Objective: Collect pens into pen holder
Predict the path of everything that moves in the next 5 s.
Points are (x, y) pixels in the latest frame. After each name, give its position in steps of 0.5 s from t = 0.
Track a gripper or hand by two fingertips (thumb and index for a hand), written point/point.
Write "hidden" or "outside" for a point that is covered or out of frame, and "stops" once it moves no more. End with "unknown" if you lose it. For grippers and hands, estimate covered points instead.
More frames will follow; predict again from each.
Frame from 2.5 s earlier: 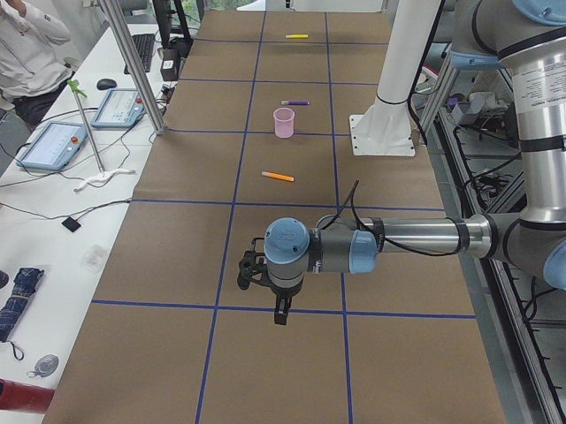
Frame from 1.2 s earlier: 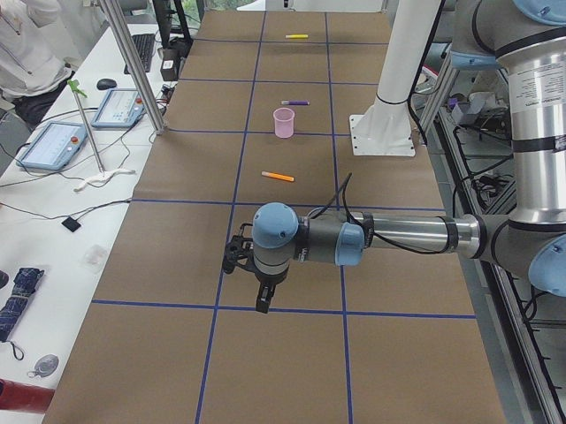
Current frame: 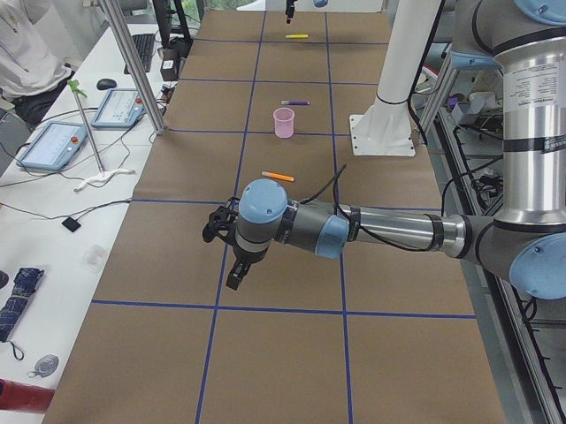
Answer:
yellow pen: (296, 36) (296, 36) (296, 36) (296, 36) (296, 36) (296, 36) (288, 43) (275, 54) (262, 65) (269, 79) (277, 93)
robot's right gripper: (289, 25)/(288, 17) (290, 38)/(289, 30) (290, 38)/(290, 33) (292, 38)/(291, 34) (292, 39)/(292, 36) (292, 39)/(292, 37) (286, 38)/(285, 37) (263, 46)/(262, 45) (257, 65)/(255, 64) (262, 84)/(260, 83) (272, 94)/(270, 93)

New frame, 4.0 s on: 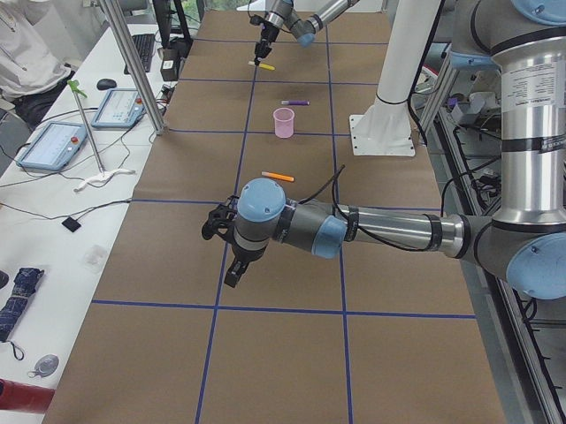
yellow pen: (262, 65) (269, 80) (277, 94) (281, 104) (282, 111) (283, 118) stops
robot's left gripper: (234, 281)/(251, 254) (235, 282)/(252, 254) (236, 283)/(253, 256) (236, 283)/(253, 256) (236, 283)/(253, 256) (234, 280)/(251, 253) (231, 269)/(251, 244) (244, 254)/(258, 230) (260, 249)/(267, 226) (272, 247)/(277, 226) (279, 245)/(283, 229)
robot's right gripper: (257, 65)/(255, 65) (262, 85)/(260, 84) (272, 94)/(271, 94) (274, 99)/(272, 98) (271, 105)/(270, 103) (276, 105)/(270, 98) (269, 95)/(263, 88) (256, 77)/(252, 71) (252, 52)/(250, 45) (253, 28)/(250, 20) (257, 24)/(254, 15)

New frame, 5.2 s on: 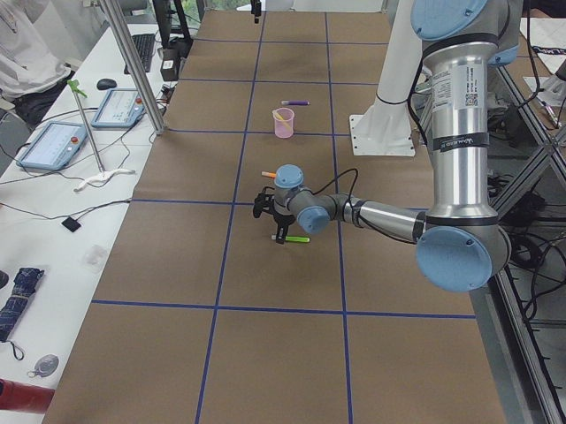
green pen: (291, 238) (291, 238) (291, 238) (289, 237) (288, 235) (282, 214) (272, 160) (272, 110) (277, 101) (280, 107) (285, 121)
robot's left gripper: (281, 243)/(284, 232) (283, 243)/(286, 235) (284, 244)/(286, 235) (284, 244)/(287, 236) (284, 242)/(285, 238) (277, 214)/(279, 211) (262, 146)/(265, 143) (266, 104)/(269, 102) (273, 94)/(276, 92) (276, 99)/(279, 97) (272, 104)/(285, 96)

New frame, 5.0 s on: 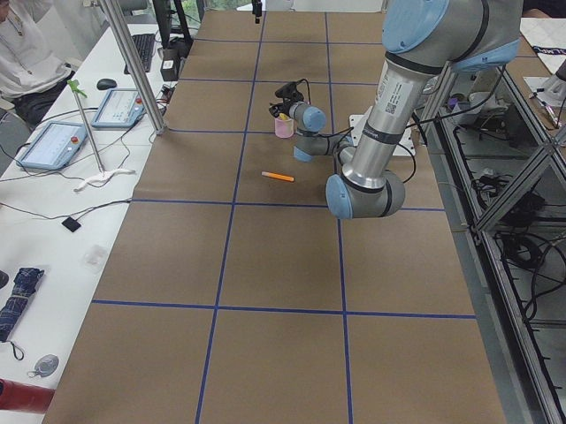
hand on the right: outside outside (30, 4)/(22, 2) outside outside outside (32, 18)/(25, 7) (33, 11)/(26, 4) (35, 11)/(28, 3) (36, 15)/(28, 5) (34, 15)/(24, 6)
robot's left gripper: (272, 104)/(284, 96) (270, 102)/(287, 91) (269, 106)/(285, 95) (265, 125)/(280, 112) (262, 151)/(276, 135) (266, 158)/(279, 141) stops
robot's right gripper: (258, 24)/(255, 15) (257, 23)/(254, 15) (256, 30)/(255, 23) (261, 45)/(262, 38) (271, 64)/(272, 56) (280, 84)/(282, 74) (286, 98)/(287, 88) (291, 103)/(291, 95) (293, 104)/(294, 100) stops

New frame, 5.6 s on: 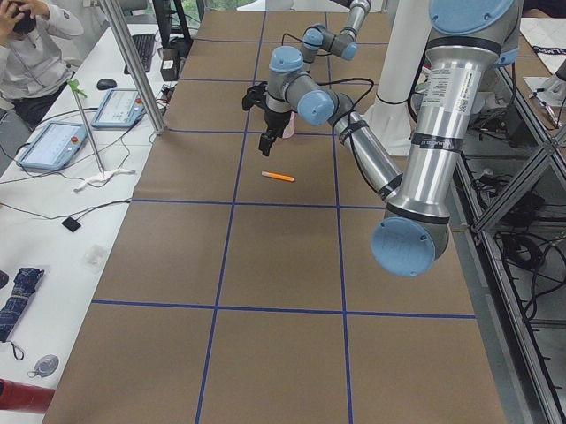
hand on the left: (21, 16)/(16, 5) outside outside outside outside (28, 95)/(28, 96) (33, 31)/(32, 25) (36, 33)/(38, 27) stops
hand on the right: (33, 16)/(20, 7) (37, 16)/(27, 7) (41, 17)/(34, 8) (49, 26)/(44, 20) (63, 56)/(62, 56) (71, 73)/(73, 77) outside outside outside outside outside
robot's left gripper: (266, 155)/(279, 138) (266, 156)/(279, 139) (265, 158)/(278, 141) (265, 160)/(277, 143) (264, 161)/(276, 144) (264, 161)/(276, 143) (264, 163)/(276, 146) (269, 167)/(278, 149) (269, 170)/(275, 153) (266, 176)/(271, 161) (272, 175)/(275, 166)
robot's right gripper: (290, 100)/(291, 98) (272, 88)/(272, 86) (268, 90)/(269, 88) (270, 99)/(271, 97) (276, 105)/(277, 103) (278, 107)/(279, 102) (275, 101)/(277, 93) (258, 87)/(262, 79) (251, 64)/(252, 55) (252, 47)/(251, 39) (253, 45)/(251, 37)

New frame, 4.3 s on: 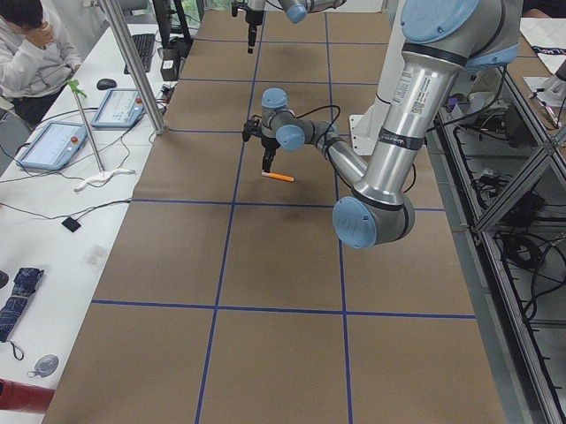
orange pen: (278, 177) (278, 177) (278, 177) (278, 176) (278, 175) (279, 174) (279, 173) (278, 170) (272, 140) (268, 113) (276, 100)
hand on the left: (42, 30)/(47, 24) (39, 32)/(43, 25) (36, 33)/(38, 26) (33, 35)/(35, 28) (33, 37)/(35, 31) (31, 37)/(34, 33) (26, 35)/(32, 30) (21, 32)/(30, 27) (21, 33)/(31, 27) (23, 34)/(33, 29) (33, 37)/(39, 31)
robot's left gripper: (267, 173)/(273, 157) (268, 177)/(273, 164) (274, 175)/(276, 168) (274, 177)/(277, 171) (274, 177)/(276, 172) (274, 177)/(276, 173) (274, 177)/(276, 172) (274, 173)/(275, 171) (264, 144)/(266, 142) (263, 109)/(266, 106) (274, 94)/(277, 92)

